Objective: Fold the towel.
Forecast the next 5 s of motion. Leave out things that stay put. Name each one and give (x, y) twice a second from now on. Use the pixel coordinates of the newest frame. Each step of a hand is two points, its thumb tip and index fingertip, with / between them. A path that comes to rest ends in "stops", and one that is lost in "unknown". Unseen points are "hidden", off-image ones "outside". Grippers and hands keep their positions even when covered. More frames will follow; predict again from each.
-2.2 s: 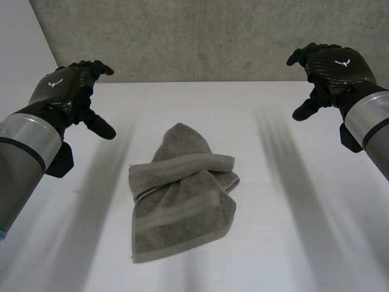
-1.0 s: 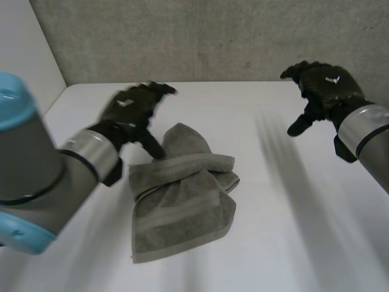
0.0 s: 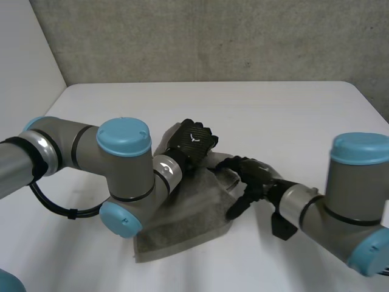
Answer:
gray towel: (182, 193) (204, 157) (213, 155) (210, 180) (215, 185) (213, 184) (208, 179) (195, 168) (185, 169) (171, 165) (177, 162)
left robot hand: (202, 161)/(215, 145) (164, 116)/(173, 100) (133, 139)/(139, 121) (134, 181)/(146, 146) (155, 187)/(166, 158) (158, 168)/(167, 148) (155, 148)/(162, 134) (150, 148)/(157, 133) (150, 144)/(157, 128) (150, 128)/(157, 112) (131, 127)/(143, 111)
right robot hand: (228, 217)/(215, 169) (270, 149)/(258, 119) (294, 134)/(279, 116) (291, 169)/(273, 143) (294, 187)/(272, 147) (287, 213)/(264, 173) (280, 226)/(257, 191) (276, 185)/(259, 159) (243, 196)/(227, 162) (217, 210)/(202, 166) (234, 144)/(221, 125)

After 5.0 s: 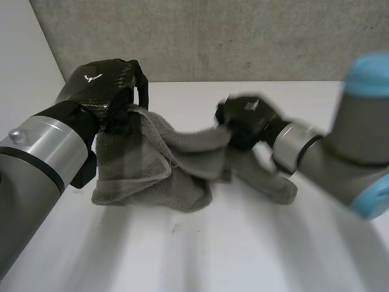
gray towel: (177, 162) (182, 147) (188, 132) (198, 131) (215, 152) (232, 172) (225, 173) (216, 171) (219, 166) (224, 159) (211, 150)
left robot hand: (131, 127)/(143, 111) (130, 126)/(141, 112) (128, 125)/(139, 114) (133, 132)/(143, 122) (145, 151)/(156, 141) (157, 171)/(169, 159) (150, 167)/(158, 155) (146, 165)/(155, 153) (135, 150)/(143, 137) (122, 130)/(129, 117) (125, 153)/(134, 139)
right robot hand: (234, 144)/(221, 125) (241, 134)/(226, 118) (247, 124)/(232, 111) (254, 121)/(238, 109) (261, 129)/(247, 117) (268, 137)/(256, 124) (270, 151)/(250, 133) (278, 161)/(266, 146) (282, 146)/(272, 132) (285, 124)/(275, 111) (282, 154)/(270, 141)

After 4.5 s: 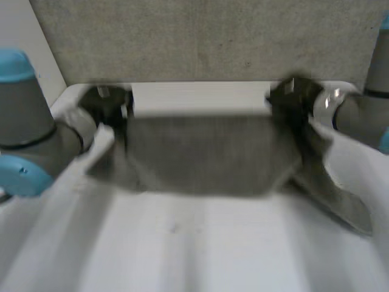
gray towel: (224, 159) (211, 150) (201, 144) (200, 145) (201, 144) (203, 140) (208, 136) (214, 152) (201, 86) (194, 84) (196, 141)
left robot hand: (122, 130)/(129, 117) (125, 153)/(134, 139) (128, 172)/(137, 158) (131, 177)/(140, 161) (136, 179)/(143, 162) (127, 176)/(134, 160) (110, 160)/(120, 143) (90, 139)/(103, 120) outside outside (107, 167)/(118, 152)
right robot hand: (285, 124)/(275, 111) (282, 154)/(270, 141) (281, 178)/(269, 166) (288, 173)/(281, 161) (299, 156)/(293, 144) (310, 148)/(305, 137) (326, 135)/(317, 122) (341, 121)/(325, 105) outside outside (285, 167)/(275, 154)

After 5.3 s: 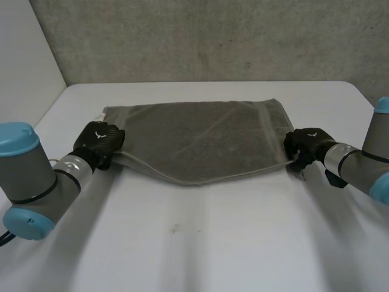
gray towel: (196, 140) (196, 138) (207, 174) (211, 173) (209, 163) (208, 164) (208, 164) (231, 166) (222, 171) (211, 172) (208, 173)
left robot hand: (106, 167)/(118, 151) (101, 173)/(110, 160) (83, 219)/(101, 204) (95, 187)/(111, 170) (111, 154)/(126, 120) (109, 147)/(121, 93) (110, 157)/(121, 100) (110, 160)/(121, 103) (112, 158)/(123, 100) (141, 169)/(156, 112) (157, 181)/(173, 127)
right robot hand: (294, 169)/(289, 157) (303, 158)/(298, 148) (344, 206)/(326, 195) (326, 174)/(310, 162) (298, 137)/(282, 115) (315, 156)/(296, 119) (325, 174)/(314, 156) (322, 142)/(313, 128) (204, 163)/(188, 142) (219, 199)/(193, 170) (259, 177)/(247, 152)

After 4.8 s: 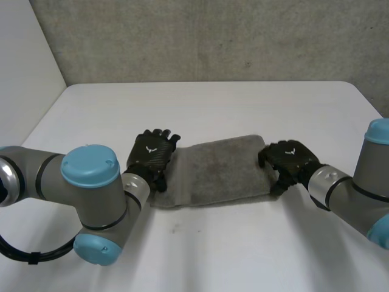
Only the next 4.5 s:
gray towel: (211, 172) (202, 175) (188, 179) (189, 180) (189, 180) (189, 179) (188, 179) hidden hidden hidden
left robot hand: (162, 189)/(179, 137) (149, 169)/(165, 110) (125, 148)/(132, 87) (170, 203)/(179, 153) (145, 165)/(150, 102) (120, 126)/(122, 51) (106, 105)/(107, 23) (108, 110)/(110, 30) (111, 115)/(114, 37) (113, 118)/(116, 41)
right robot hand: (274, 193)/(261, 165) (238, 152)/(226, 134) (195, 187)/(163, 142) (225, 187)/(206, 144) (255, 158)/(242, 108) (285, 128)/(278, 73) (302, 111)/(299, 52) (300, 112)/(296, 53) (298, 113)/(293, 54) (297, 114)/(292, 55)

